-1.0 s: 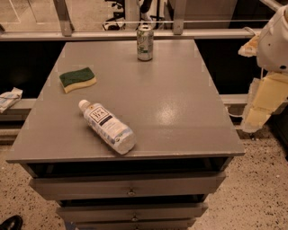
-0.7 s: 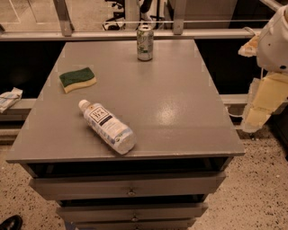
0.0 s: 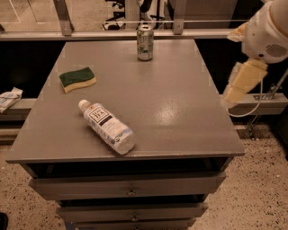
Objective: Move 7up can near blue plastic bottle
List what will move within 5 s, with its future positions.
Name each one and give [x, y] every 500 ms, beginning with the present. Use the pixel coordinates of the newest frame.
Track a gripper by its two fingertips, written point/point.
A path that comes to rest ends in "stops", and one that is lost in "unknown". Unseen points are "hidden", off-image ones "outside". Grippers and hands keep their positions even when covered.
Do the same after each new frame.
7up can: [145, 43] [145, 43] [145, 43] [145, 43] [145, 43] [145, 43] [145, 43] [145, 42] [145, 41] [146, 40] [145, 50]
robot gripper: [226, 106]/[228, 37] [206, 87]/[216, 27] [186, 68]/[203, 18] [170, 61]/[190, 20] [158, 54]/[175, 24] [146, 50]/[161, 26] [136, 48]/[151, 28] [134, 48]/[144, 33] [136, 47]/[140, 38] [137, 46]/[141, 37] [136, 57]/[140, 46]

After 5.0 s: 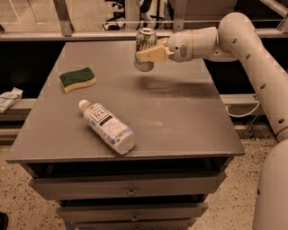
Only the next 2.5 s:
7up can: [145, 50] [138, 70] [132, 83] [126, 94] [123, 103] [121, 106]
robot gripper: [136, 57]/[140, 46] [132, 79]/[135, 67] [127, 93]/[129, 79] [123, 107]/[122, 89] [130, 122]/[118, 88] [139, 131]/[115, 84]

